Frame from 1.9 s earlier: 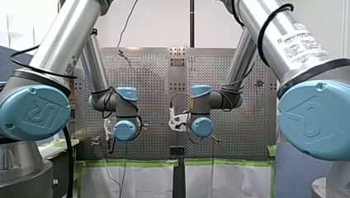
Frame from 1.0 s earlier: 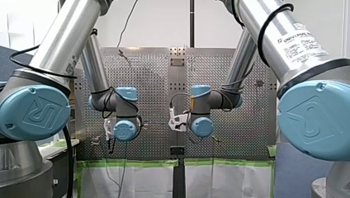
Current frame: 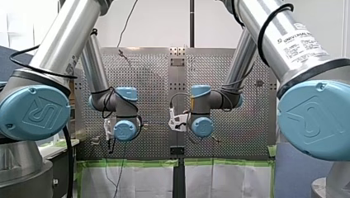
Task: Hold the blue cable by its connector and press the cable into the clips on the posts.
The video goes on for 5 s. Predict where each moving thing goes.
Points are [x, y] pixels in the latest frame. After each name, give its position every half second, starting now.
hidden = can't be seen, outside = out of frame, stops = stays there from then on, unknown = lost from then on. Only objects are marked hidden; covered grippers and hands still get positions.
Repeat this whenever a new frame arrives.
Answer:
blue cable: [132, 145] [132, 145] [132, 145] [132, 145] [132, 145] [132, 145] [132, 145] [132, 146] [130, 148] [128, 150] [125, 152]
robot's left gripper: [138, 121] [138, 121] [138, 121] [138, 121] [138, 121] [138, 121] [138, 121] [138, 121] [138, 121] [136, 128] [134, 133]
robot's right gripper: [186, 117] [186, 117] [186, 117] [186, 117] [186, 117] [186, 117] [186, 117] [186, 117] [186, 117] [187, 121] [191, 132]

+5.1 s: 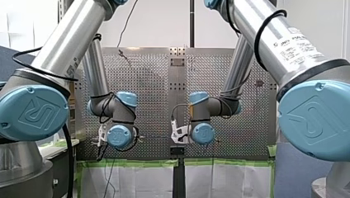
blue cable: [125, 152] [121, 145] [121, 137] [131, 124] [131, 116] [123, 113] [115, 114] [112, 118] [109, 120] [102, 115] [99, 114]
robot's left gripper: [134, 133] [130, 130] [129, 117] [135, 98] [133, 82] [129, 61] [123, 57] [118, 58] [111, 50] [106, 51] [107, 53]
robot's right gripper: [191, 132] [189, 126] [183, 105] [179, 80] [177, 63] [170, 68] [165, 54] [160, 49] [156, 49] stops

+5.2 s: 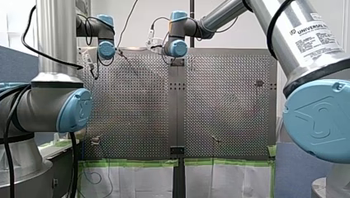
blue cable: [98, 115] [98, 115] [98, 115] [97, 113] [98, 112] [98, 111] [102, 113] [107, 116] [111, 118] stops
robot's left gripper: [107, 54] [107, 57] [109, 57] [108, 56] [109, 57] [110, 60] [109, 60] [111, 62] [113, 61] [112, 52] [116, 49]
robot's right gripper: [157, 49] [158, 51] [162, 56] [168, 52] [169, 57] [169, 60] stops

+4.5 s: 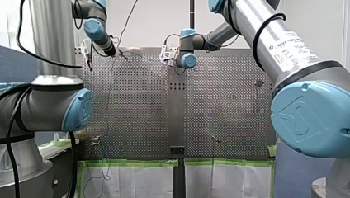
robot's left gripper: [112, 52] [116, 49] [118, 48] [117, 49] [113, 50] [118, 50] [131, 50] [140, 54] [134, 57] [133, 55] [133, 54]

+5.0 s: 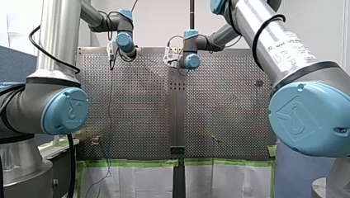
blue cable: [113, 113] [113, 113] [112, 112] [112, 112] [110, 111] [108, 107] [107, 102] [107, 97] [107, 94] [109, 94] [112, 96]
robot's left gripper: [133, 54] [133, 53] [135, 53] [139, 54] [142, 61] [145, 71] [148, 82] [150, 94] [155, 105] [161, 112] [167, 123]
robot's right gripper: [172, 63] [172, 64] [173, 65] [177, 66] [178, 74] [181, 85] [183, 93] [185, 99] [189, 107] [197, 115] [206, 132]

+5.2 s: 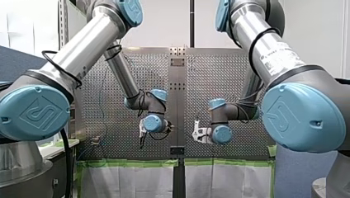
blue cable: [113, 97] [117, 102] [120, 103] [123, 103] [126, 104] [128, 105] stops
robot's left gripper: [168, 127] [174, 138] [182, 143] [190, 144] [194, 147] [199, 147] [203, 140] [204, 142] [202, 140] [202, 143] [201, 138]
robot's right gripper: [210, 138] [223, 154] [234, 150] [241, 145] [245, 142] [251, 146] [256, 144] [254, 141] [254, 140] [254, 139] [255, 136]

